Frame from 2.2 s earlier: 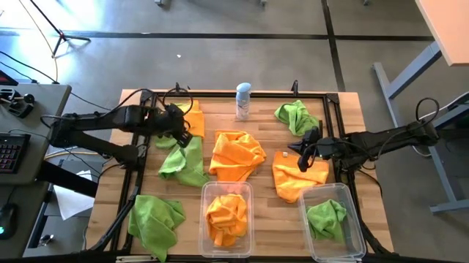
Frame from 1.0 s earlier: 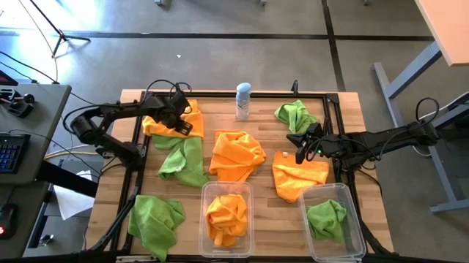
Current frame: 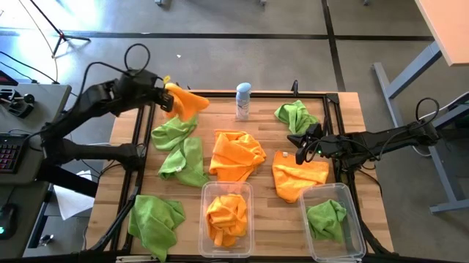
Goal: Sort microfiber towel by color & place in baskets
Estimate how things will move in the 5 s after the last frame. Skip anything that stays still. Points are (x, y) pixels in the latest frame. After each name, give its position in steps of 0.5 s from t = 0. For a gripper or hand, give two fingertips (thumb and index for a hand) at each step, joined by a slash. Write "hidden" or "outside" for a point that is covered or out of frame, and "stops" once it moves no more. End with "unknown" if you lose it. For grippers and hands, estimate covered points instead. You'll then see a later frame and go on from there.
orange microfiber towel: (184, 102) (203, 124) (220, 149) (227, 190) (231, 217) (231, 221) stops
robot's left gripper: (168, 91)/(168, 91) (188, 110)/(188, 110) (213, 143)/(213, 143) (222, 193)/(222, 193) (220, 212)/(220, 212) (228, 215)/(228, 215) (229, 218)/(229, 218) (230, 217)/(230, 217) (228, 214)/(229, 220) (230, 214)/(231, 223) (228, 207)/(228, 215)
robot's right gripper: (287, 137)/(287, 137) (286, 139)/(286, 139) (286, 145)/(286, 145) (285, 153)/(285, 153) stops

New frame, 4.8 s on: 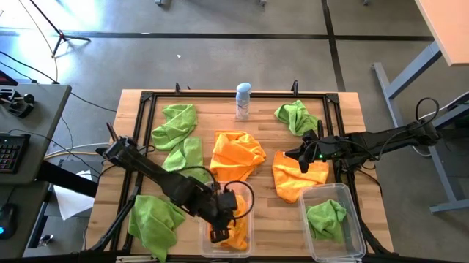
green microfiber towel: (297, 118) (297, 118) (297, 118) (297, 118) (297, 118) (297, 118) (297, 118) (298, 119) (294, 119) (290, 126) (298, 157)
robot's left gripper: (227, 211)/(229, 220) (224, 193)/(224, 197) (224, 172)/(224, 173) (202, 162)/(202, 162) (193, 156)/(193, 156) (192, 160)/(192, 160) (187, 158)/(187, 158) (184, 155)/(184, 155) stops
robot's right gripper: (285, 154)/(285, 154) (285, 154)/(285, 154) (287, 141)/(287, 141) (288, 125)/(291, 123) (297, 118)/(304, 115) (292, 122)/(304, 119) (294, 127)/(305, 124) (295, 130)/(295, 129) (289, 131)/(290, 131) (299, 129)/(299, 129) (303, 163)/(303, 163)

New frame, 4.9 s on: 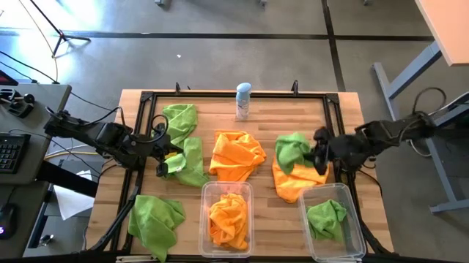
green microfiber towel: (293, 151) (317, 178) (330, 203) (333, 215) (324, 211) (323, 214) stops
robot's left gripper: (183, 151)/(183, 151) (186, 154)/(186, 154) (189, 157)/(189, 157) (189, 157)/(189, 157) (189, 157)/(189, 157) (189, 157)/(189, 157) (189, 157)/(189, 157) (193, 156)/(193, 156) (193, 147)/(194, 147) (170, 117)/(178, 124) (175, 112)/(184, 118)
robot's right gripper: (302, 156)/(302, 156) (330, 184)/(330, 184) (356, 217)/(356, 217) (341, 217)/(341, 217) (327, 223)/(327, 223) (328, 224)/(327, 219) (335, 225)/(333, 214) (313, 195)/(314, 188) (300, 163)/(301, 163) (291, 152)/(291, 152) (280, 145)/(280, 145)

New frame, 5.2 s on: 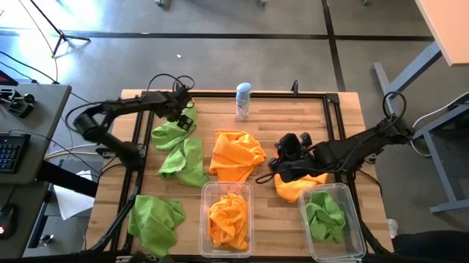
green microfiber towel: (175, 127) (177, 121) (179, 116) (192, 112) (221, 125) (248, 140) (268, 149) (272, 150) (273, 148) (286, 165) (318, 193)
wooden desk with grey legs: (436, 44) (436, 44) (436, 44) (436, 44) (436, 44) (437, 40) (437, 35) (432, 25) (426, 14) (423, 15) (428, 19)
human hand: outside outside outside outside outside outside (437, 35)/(447, 42) (426, 22)/(436, 29) (413, 6)/(422, 12) (411, 11)/(420, 18) (427, 19)/(435, 26)
robot's left gripper: (174, 117)/(182, 123) (176, 122)/(181, 126) (179, 113)/(179, 113) (185, 103)/(185, 103) (212, 123)/(212, 123) (246, 140)/(246, 140) (262, 148)/(262, 148) (266, 147)/(266, 147) (266, 148)/(269, 151) (258, 148)/(262, 156) (237, 157)/(241, 166)
robot's right gripper: (275, 145)/(275, 145) (274, 143)/(274, 143) (274, 138)/(274, 138) (282, 142)/(282, 142) (294, 151)/(294, 151) (292, 161)/(292, 160) (284, 171)/(287, 159) (266, 165)/(273, 149) (268, 157)/(268, 156) (288, 167)/(288, 167) (328, 199)/(328, 199)

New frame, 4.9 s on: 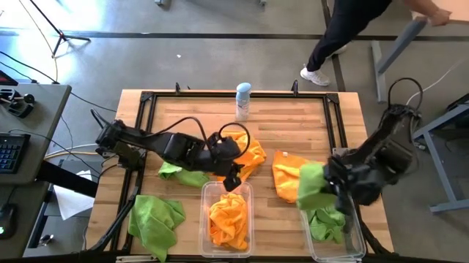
green microfiber towel: (315, 187) (331, 215) (327, 215) (325, 215) (325, 216) stops
green microfiber towel with white tag: (185, 163) (185, 163) (185, 163) (185, 163) (185, 163) (185, 163) (185, 163) (185, 163) (186, 163) (188, 160) (196, 153)
robot's left gripper: (240, 156)/(244, 165) (231, 165)/(234, 174) (230, 166)/(232, 175) (227, 167)/(230, 177) (227, 167)/(229, 177) (217, 170)/(219, 179) (196, 156)/(198, 164) (179, 157)/(183, 164) (180, 161)/(184, 167) (185, 159)/(185, 159) (190, 137)/(190, 137)
robot's right gripper: (319, 191)/(319, 191) (339, 219)/(339, 219) (327, 225)/(327, 225) (328, 224)/(328, 222) (334, 230)/(333, 218) (320, 215)/(321, 207) (292, 184)/(292, 182) (281, 163)/(281, 163) (280, 157)/(280, 157) stops

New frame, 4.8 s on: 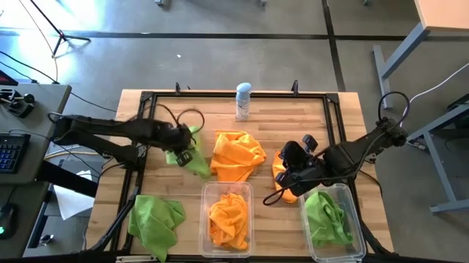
green microfiber towel with white tag: (189, 153) (207, 152) (224, 150) (261, 167) (274, 181) (267, 183) (267, 183) (269, 183) (292, 192) (319, 208) (323, 214)
robot's left gripper: (186, 147)/(186, 147) (193, 131)/(193, 131) (211, 141)/(211, 141) (253, 162)/(253, 162) (268, 176)/(268, 176) (270, 172)/(270, 172) (270, 172)/(272, 176) (257, 163)/(260, 173) (237, 175)/(239, 186) (231, 190)/(231, 201) (226, 201)/(226, 211)
robot's right gripper: (279, 156)/(279, 156) (280, 164)/(280, 164) (285, 151)/(285, 151) (291, 158)/(291, 155) (280, 176)/(278, 162) (268, 188)/(265, 173) (266, 182)/(266, 181) (270, 185)/(270, 185) (294, 189)/(294, 189) (324, 216)/(324, 216) (331, 223)/(331, 223)

